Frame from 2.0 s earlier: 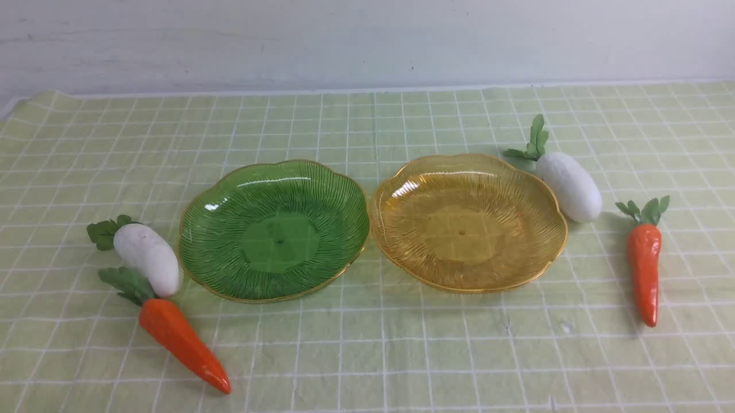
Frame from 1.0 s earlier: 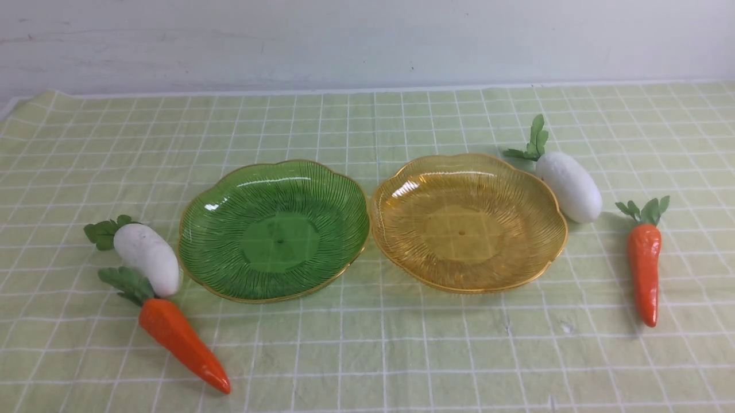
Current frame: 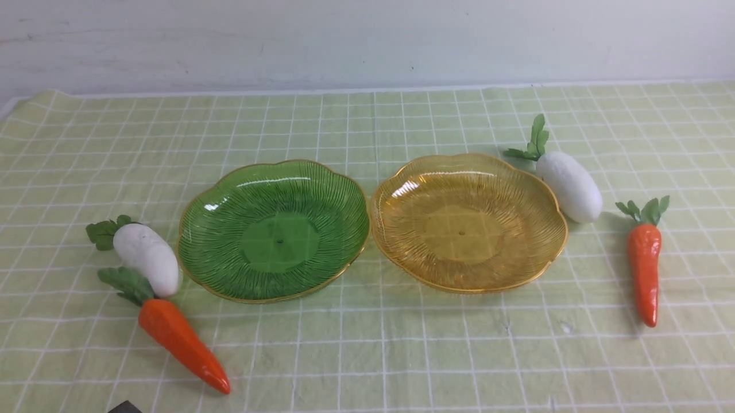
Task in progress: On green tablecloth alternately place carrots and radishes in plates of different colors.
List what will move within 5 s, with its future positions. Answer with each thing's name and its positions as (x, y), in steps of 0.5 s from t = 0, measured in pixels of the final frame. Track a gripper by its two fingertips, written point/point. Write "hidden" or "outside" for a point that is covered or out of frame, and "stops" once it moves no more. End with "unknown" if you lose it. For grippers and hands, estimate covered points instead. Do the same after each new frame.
white radish: (563, 179) (563, 179) (563, 179) (563, 179) (563, 179) (571, 173) (581, 157) (497, 197) (493, 208) (488, 219) (485, 227)
robot's left gripper: outside (165, 412)/(165, 412) outside outside outside outside outside outside stops
robot's right gripper: outside outside (690, 294)/(691, 295) (605, 191)/(634, 190) (553, 151)/(595, 151) (550, 173)/(584, 174) (575, 121)/(611, 120) (468, 197)/(505, 188) (533, 118)/(583, 108) (647, 250)/(696, 250) (627, 285)/(655, 286)

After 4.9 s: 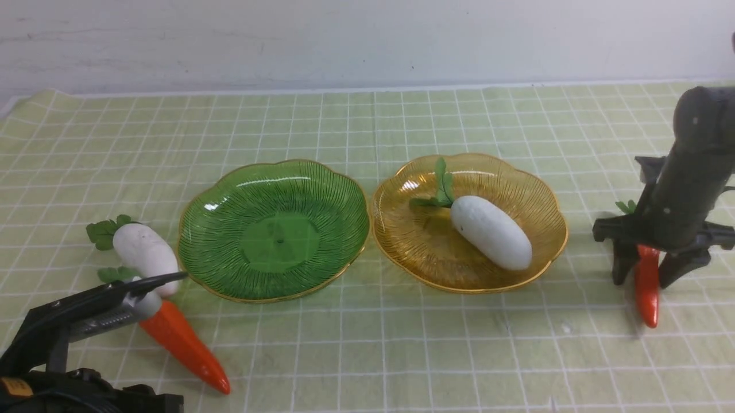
orange carrot: (645, 258) (644, 189) (468, 206) (291, 223) (256, 226) stops
orange carrot: (171, 330) (171, 330) (171, 330) (171, 330) (171, 330) (177, 322) (177, 326) (176, 330) (176, 330) (172, 333) (193, 330)
robot's left gripper: outside outside outside outside (138, 372)/(176, 354) (153, 360)/(185, 337) (163, 362)/(186, 343) (171, 348)/(192, 328) (166, 351)/(197, 316) (169, 347)/(188, 320) (158, 383)/(181, 362)
robot's right gripper: (620, 282)/(660, 284) (625, 212)/(647, 215) (335, 184)/(352, 180) (306, 200)/(348, 189) (445, 134)/(452, 133) (553, 213)/(553, 213) (575, 305)/(575, 304) stops

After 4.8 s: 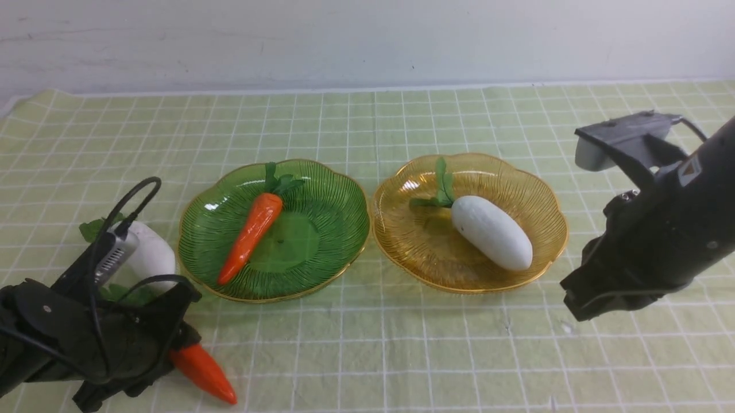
white radish: (137, 249) (137, 249) (137, 249) (137, 249) (137, 249) (215, 230) (306, 208) (380, 194) (404, 204) (428, 214) (441, 219)
orange carrot: (177, 345) (224, 300) (271, 255) (298, 233) (302, 237) stops
robot's left gripper: (175, 359)/(195, 338) (109, 351)/(137, 332) (235, 215)/(261, 209) (197, 191)/(245, 181) (103, 249)/(148, 226) (94, 245)/(134, 231) (214, 194)/(252, 180) (398, 182)/(437, 177) (419, 197)/(461, 191) (419, 174)/(448, 170) (409, 158)/(409, 158)
robot's right gripper: (575, 306)/(575, 306) (570, 307)/(570, 307) (566, 308)/(566, 308) (566, 308)/(566, 308) (566, 308)/(566, 308) (566, 308)/(566, 308) (580, 285)/(580, 285) outside outside outside outside

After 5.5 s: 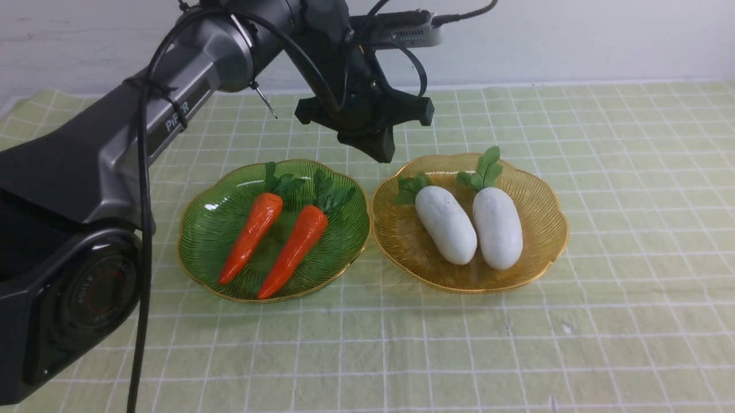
robot's left gripper: (389, 157)/(389, 157) (369, 101)/(369, 101) (235, 20)/(235, 20) (23, 128)/(23, 128) outside (62, 378)/(62, 378) outside outside outside stops

